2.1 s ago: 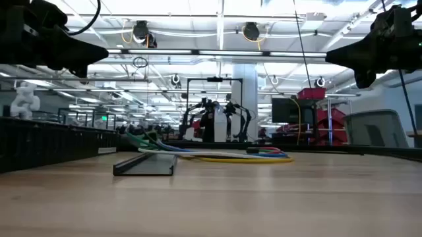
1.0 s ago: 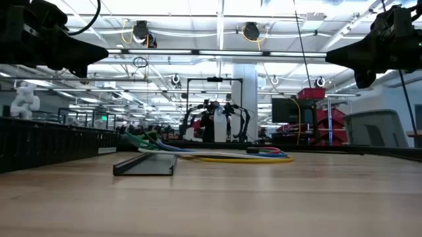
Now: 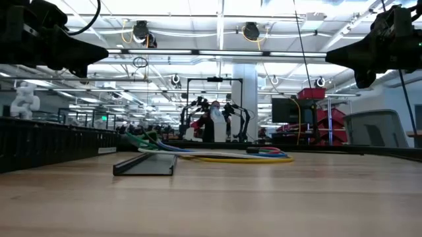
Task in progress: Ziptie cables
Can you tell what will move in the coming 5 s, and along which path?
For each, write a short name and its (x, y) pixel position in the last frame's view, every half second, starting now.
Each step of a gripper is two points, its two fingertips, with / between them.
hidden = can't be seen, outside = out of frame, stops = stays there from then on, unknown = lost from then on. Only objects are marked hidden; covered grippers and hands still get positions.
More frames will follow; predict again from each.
robot's left gripper: (109, 57)/(106, 55) (109, 57)/(106, 55) (109, 57)/(106, 55) (109, 57)/(106, 55) (109, 57)/(106, 55) (109, 57)/(106, 55) (109, 57)/(106, 55) (113, 30)/(111, 27) (142, 21)/(141, 16) (174, 49)/(180, 38) (167, 71)/(172, 66)
robot's right gripper: (326, 56)/(325, 59) (326, 56)/(325, 59) (326, 56)/(325, 59) (326, 56)/(325, 60) (327, 52)/(325, 56) outside outside outside (240, 63)/(244, 69) (290, 103)/(295, 101) (319, 116)/(332, 113)

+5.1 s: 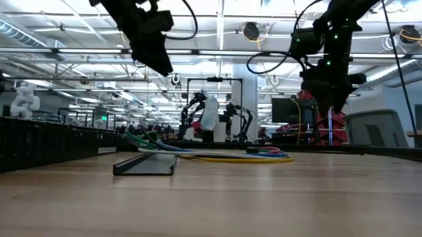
black zip tie: (323, 153) (322, 152) (321, 152) (315, 144) (293, 103) (271, 62) (240, 36) (211, 24) stops
robot's left gripper: (167, 77)/(172, 73) (172, 94)/(175, 90) (172, 93)/(176, 88) (174, 91)/(178, 85) (183, 82)/(184, 77) (218, 48)/(222, 34) (203, 39)/(206, 20) (208, 31)/(210, 10) (212, 21)/(213, 0) (212, 23)/(213, 8) (212, 18)/(212, 18)
robot's right gripper: (325, 117)/(339, 114) (331, 149)/(344, 144) (327, 161)/(331, 158) (324, 160)/(324, 160) (305, 126)/(305, 126) (286, 71)/(286, 71) (236, 42)/(236, 42) (218, 33)/(218, 33) stops

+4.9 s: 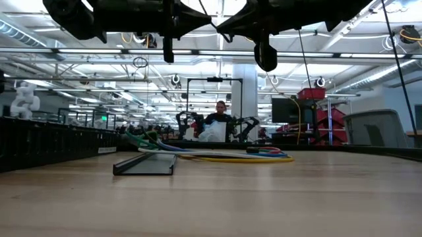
black zip tie: (211, 22) (211, 22) (210, 21) (212, 31) (218, 36) (224, 8) hidden hidden hidden hidden hidden
robot's left gripper: (212, 18)/(212, 18) (212, 18)/(212, 18) (212, 18)/(212, 18) (212, 34)/(212, 34) (218, 26)/(218, 26) outside outside outside outside stops
robot's right gripper: (217, 30)/(217, 30) (217, 30)/(217, 30) (218, 29)/(219, 33) (237, 23)/(240, 40) (272, 43)/(274, 57) (270, 23)/(268, 41) outside outside outside outside outside

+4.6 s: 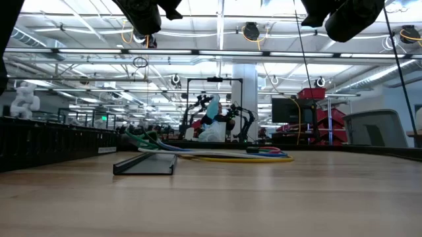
black zip tie: hidden hidden hidden hidden hidden (206, 65) (194, 45) hidden hidden (208, 3) (208, 3)
robot's right gripper: outside outside outside outside outside (226, 90)/(226, 90) (238, 45)/(238, 45) outside outside outside outside

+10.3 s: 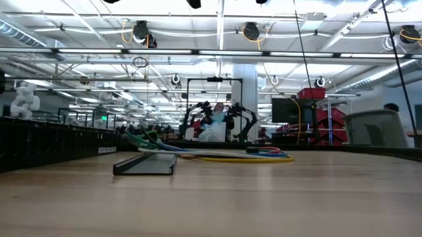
robot's left gripper: outside outside outside outside outside outside outside outside (190, 16)/(185, 19) outside/(193, 6) outside
robot's right gripper: outside outside outside outside outside outside outside outside outside (217, 10)/(217, 10) (214, 2)/(214, 2)

